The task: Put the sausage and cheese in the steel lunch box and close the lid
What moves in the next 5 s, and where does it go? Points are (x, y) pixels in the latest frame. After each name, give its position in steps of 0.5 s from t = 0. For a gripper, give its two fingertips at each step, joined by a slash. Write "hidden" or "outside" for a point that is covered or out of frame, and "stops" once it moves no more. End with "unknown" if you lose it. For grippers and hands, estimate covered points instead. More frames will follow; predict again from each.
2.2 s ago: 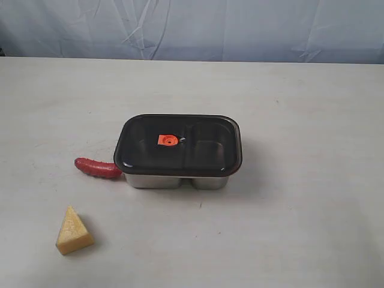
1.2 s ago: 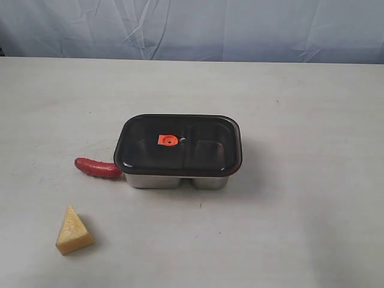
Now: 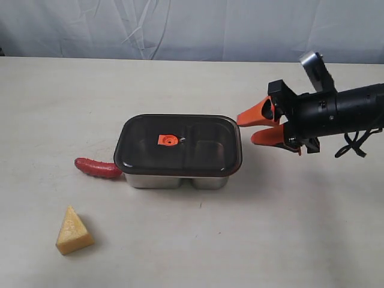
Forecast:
dark translucent lid with orange valve: (178, 145) (178, 145) (178, 145) (178, 145) (174, 142) (169, 137) (173, 124) (184, 101) (216, 66) (298, 42) (322, 104)
robot's right gripper: (237, 119)/(252, 137) (232, 134)/(248, 151) (221, 146)/(239, 161) (219, 146)/(238, 162) (221, 150)/(229, 157) (223, 153)/(226, 156) (226, 126)/(228, 129) (229, 107)/(231, 109) (251, 69)/(254, 70) (354, 41)/(358, 38) (367, 111)/(370, 107)

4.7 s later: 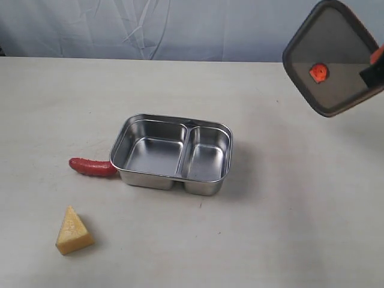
dark translucent lid with orange valve: (336, 59) (312, 133) (287, 172) (286, 175) (284, 177) stops
robot's left gripper: outside outside outside outside outside outside outside outside (36, 113)/(37, 113) (58, 137)/(64, 157) (71, 147)/(70, 163)
robot's right gripper: (379, 63)/(383, 61) (342, 151)/(344, 147) (303, 205)/(304, 204) (298, 234)/(299, 232) (298, 257)/(306, 224) (292, 204)/(294, 200) (260, 162)/(261, 162) (255, 156)/(256, 156) (259, 153)/(260, 153) (263, 157)/(263, 157) (266, 157)/(266, 157)

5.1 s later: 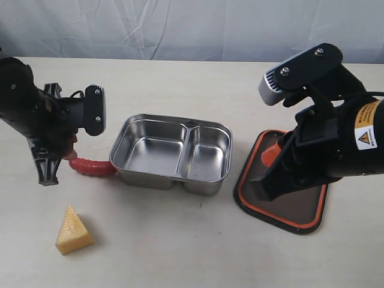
red sausage: (93, 167) (93, 167) (93, 167) (93, 167) (93, 167) (88, 167) (80, 167) (68, 158) (101, 117) (144, 116) (151, 133)
robot's left gripper: (74, 142)/(74, 158) (78, 136)/(81, 153) (63, 149)/(60, 174) (78, 137)/(78, 154) (80, 152)/(81, 179) (91, 152)/(85, 182) (93, 164)/(90, 183) (63, 147)/(58, 167) (103, 111)/(106, 132) (141, 114)/(150, 129) (144, 121)/(159, 139)
robot's right gripper: (267, 157)/(267, 157) (268, 156)/(268, 156) (268, 156)/(269, 156) (271, 157)/(271, 156) (271, 157)/(271, 157) (274, 160)/(274, 160) (275, 161)/(275, 161) (276, 163)/(276, 163) (276, 163)/(276, 163) (276, 165)/(276, 165) (275, 167)/(275, 167)

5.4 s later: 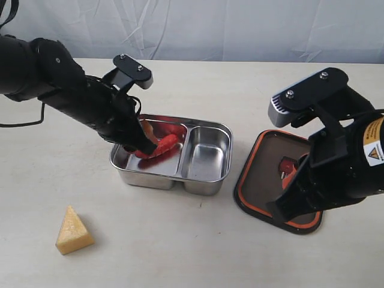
yellow cheese wedge: (74, 233) (74, 233) (74, 233) (74, 233) (74, 233) (74, 231) (74, 227) (74, 224) (98, 205) (137, 166) (162, 164)
robot's left gripper: (136, 134)/(155, 148) (33, 187)/(66, 197) (65, 208)/(102, 202) (56, 212)/(93, 206) (55, 220)/(91, 212) (56, 238)/(92, 228) (63, 237)/(92, 229) (64, 228)/(93, 221) (91, 206)/(118, 199) (130, 151)/(153, 142) (175, 137)/(198, 131)
robot's right gripper: (289, 185)/(289, 185) (285, 184)/(285, 184) (281, 185)/(281, 185) (280, 186)/(280, 186) (280, 186)/(280, 186) (280, 186)/(280, 186) (280, 187)/(280, 187) (283, 191)/(283, 191) (282, 192)/(282, 192) (291, 183)/(291, 183) (331, 147)/(332, 147)

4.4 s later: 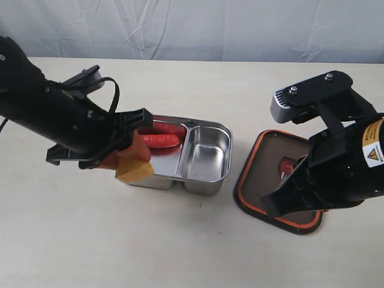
dark translucent lid with orange valve: (283, 180) (283, 180) (283, 180) (283, 180) (283, 180) (283, 180) (283, 180) (282, 168) (312, 183) (321, 156) (296, 134)
yellow cheese wedge: (132, 166) (157, 164) (183, 163) (208, 161) (206, 163) (203, 164) stops
robot's left gripper: (126, 165)/(150, 155) (165, 137)/(188, 130) (192, 129)/(213, 124) (194, 140)/(222, 135) (195, 126)/(195, 126) (141, 118)/(141, 118) (117, 158)/(117, 158) (117, 156)/(118, 156) (116, 155)/(125, 159) (122, 138)/(151, 147) (148, 127)/(175, 132)
robot's right gripper: (286, 188)/(287, 188) (317, 152)/(318, 152) outside outside outside (352, 150)/(373, 150) (314, 147)/(340, 145) (327, 154)/(329, 154) (354, 156)/(357, 155) (365, 110)/(367, 109) (343, 88)/(345, 87)

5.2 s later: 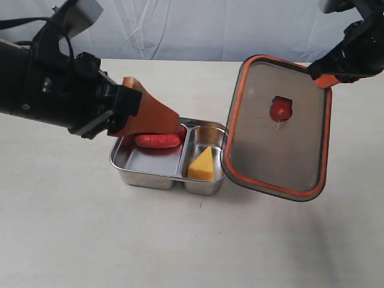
dark translucent lid with orange valve: (277, 127) (249, 123) (235, 115) (218, 115) (201, 117) (189, 112) (179, 106) (169, 100) (158, 91) (145, 79) (132, 58)
robot's left gripper: (149, 120)/(175, 120) (153, 99)/(174, 94) (155, 95)/(176, 91) (158, 90)/(178, 84) (161, 87)/(176, 83) (154, 79)/(162, 78) (145, 75)/(153, 76) (141, 73)/(149, 74) (133, 72)/(141, 74) (122, 58)/(130, 64) (118, 37)/(124, 49)
robot's right gripper: (316, 81)/(318, 80) (281, 73)/(282, 73) (267, 67)/(269, 66) (248, 67)/(249, 67) (226, 67)/(228, 67) (227, 64)/(228, 64) (227, 65)/(233, 63) (224, 64)/(238, 58) (238, 59)/(253, 56) (259, 50)/(275, 55) (230, 17)/(241, 38)

